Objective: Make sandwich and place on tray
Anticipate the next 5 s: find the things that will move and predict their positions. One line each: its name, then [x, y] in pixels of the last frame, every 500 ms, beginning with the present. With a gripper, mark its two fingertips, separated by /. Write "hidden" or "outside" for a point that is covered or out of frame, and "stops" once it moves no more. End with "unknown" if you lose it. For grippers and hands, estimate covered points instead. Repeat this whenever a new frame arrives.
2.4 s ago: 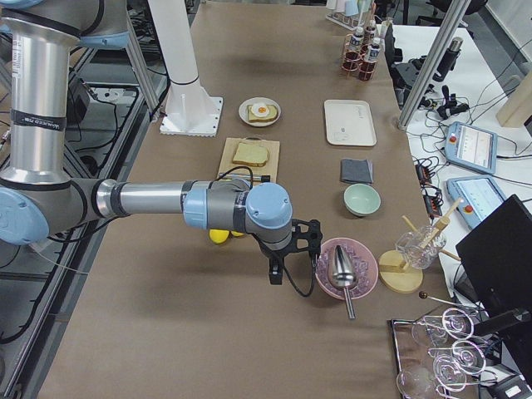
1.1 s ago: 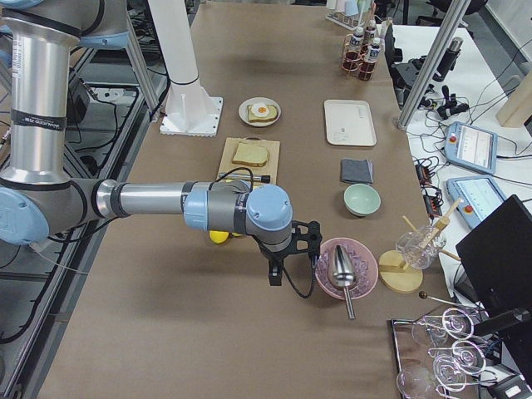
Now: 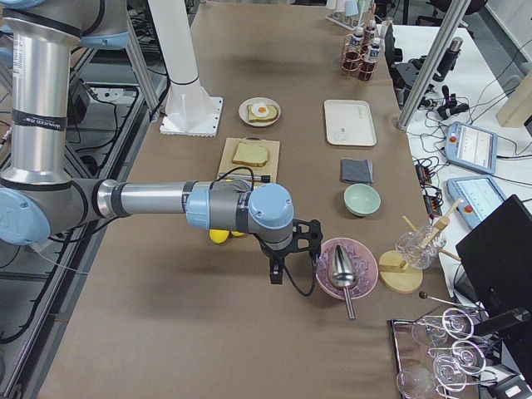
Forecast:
robot's left gripper: outside outside outside outside outside/[301, 1] outside/[305, 1] [309, 4]/[307, 8] [311, 7]/[309, 11] [309, 23]/[307, 28] [306, 35]/[305, 39] [305, 38]/[305, 43]
robot's right gripper: [280, 244]/[279, 276] [280, 245]/[278, 276] [280, 245]/[278, 276] [280, 245]/[279, 276] [280, 243]/[279, 275] [282, 239]/[282, 270] [294, 216]/[297, 245] [303, 185]/[309, 210] [305, 160]/[310, 184] [301, 147]/[302, 169] [285, 143]/[286, 164]

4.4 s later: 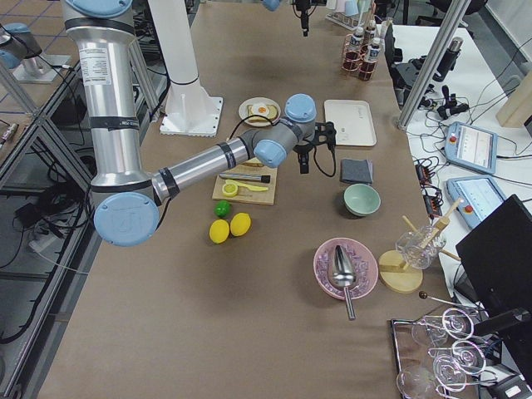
plain bread slice: [250, 155] [250, 155] [250, 155] [250, 155] [250, 155] [250, 155] [250, 155] [250, 155] [252, 152] [254, 147] [259, 136]
robot's right gripper: [302, 148]/[304, 170] [287, 143]/[288, 164] [274, 138]/[274, 158] [264, 145]/[264, 162] [256, 149]/[256, 165] [251, 150]/[252, 166] [248, 151]/[248, 167] [246, 159]/[246, 168] [248, 158]/[248, 161] [252, 154]/[252, 155] [258, 143]/[258, 143]

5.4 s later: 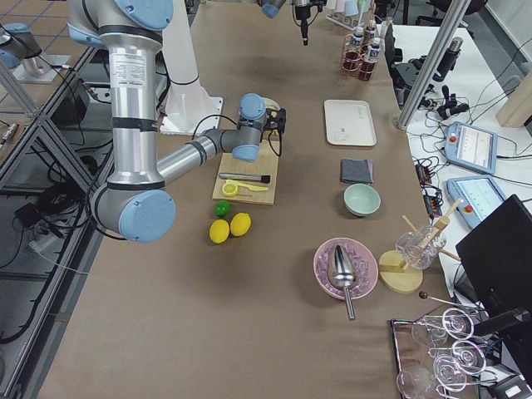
plain bread slice: [262, 128] [262, 119] [261, 110] [261, 101] [264, 103] [266, 106] [263, 106] stops
robot's right gripper: [262, 131]/[262, 131] [264, 116]/[264, 117] [256, 101]/[256, 101] [256, 99]/[256, 100] [262, 103]/[262, 104] [263, 105]/[263, 106] [260, 108]/[260, 108] [257, 109]/[257, 110] [259, 102]/[257, 112] [266, 90]/[263, 110] [285, 91]/[282, 112]

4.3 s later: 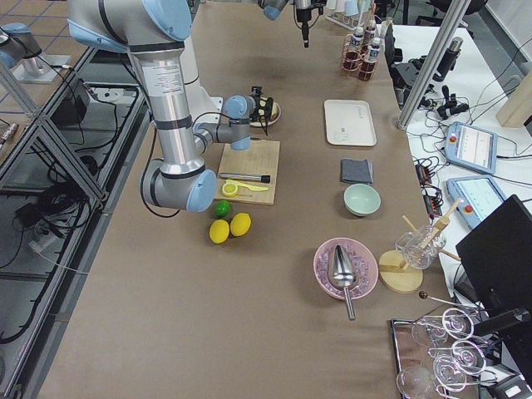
plain bread slice: [261, 107] [261, 107] [261, 107] [261, 107] [261, 107] [261, 107] [261, 107] [262, 107] [263, 107] [269, 106] [282, 102]
bread slice with fried egg: [262, 112] [262, 112] [262, 112] [262, 112] [262, 112] [262, 112] [262, 112] [263, 113] [263, 113] [266, 112] [273, 109]
robot's left gripper: [306, 45]/[306, 49] [306, 45]/[306, 49] [302, 52]/[303, 55] [291, 65]/[292, 68] [276, 82]/[278, 84] [266, 94]/[267, 95] [264, 99]/[264, 100] [263, 101]/[263, 102] [263, 102]/[263, 103] [263, 102]/[263, 102] [268, 99]/[268, 99]
robot's right gripper: [262, 95]/[259, 112] [276, 88]/[273, 108] [293, 97]/[290, 118] [298, 111]/[295, 133] [298, 120]/[295, 142] [297, 125]/[294, 148] stops

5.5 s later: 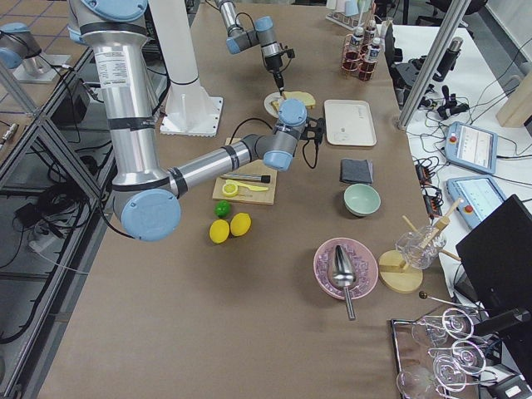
plain bread slice: [298, 99] [325, 99] [346, 101] [353, 105] [357, 108] stops
round white plate: [285, 106] [312, 107] [334, 109] [342, 114] [346, 118] stops
bread slice with fried egg: [289, 106] [316, 107] [336, 110] [344, 114] [347, 118] stops
robot's left gripper: [284, 96]/[284, 96] [309, 96]/[309, 96] [329, 98]/[329, 98] [334, 103]/[335, 103] [337, 105]/[337, 106] [336, 105]/[338, 107] [336, 100]/[343, 104] [338, 92]/[346, 95] [331, 73]/[338, 77] [325, 44]/[329, 51] [320, 11]/[320, 19]
robot's right gripper: [296, 129]/[292, 151] [296, 128]/[292, 151] [296, 128]/[292, 150] [296, 129]/[293, 151] [296, 130]/[293, 152] [297, 130]/[293, 152] [297, 129]/[293, 151] [297, 128]/[294, 150] [304, 133]/[301, 156] [308, 151]/[307, 174] [307, 190]/[309, 214]

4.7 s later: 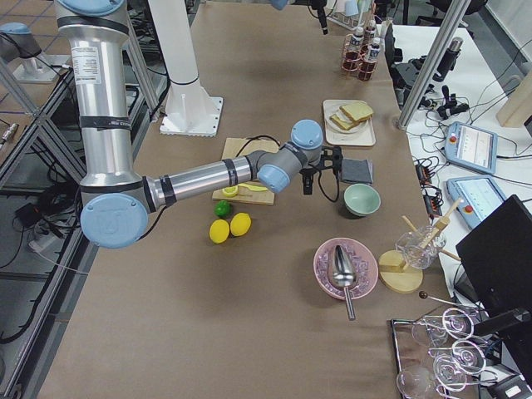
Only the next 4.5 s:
robot's left gripper: [323, 27]/[325, 34] [315, 1]/[314, 8] outside/[304, 3] outside outside outside outside outside outside outside
robot's right gripper: [308, 168]/[308, 191] [306, 214]/[310, 239] [298, 250]/[304, 279] [285, 262]/[286, 294] [283, 267]/[282, 299] stops

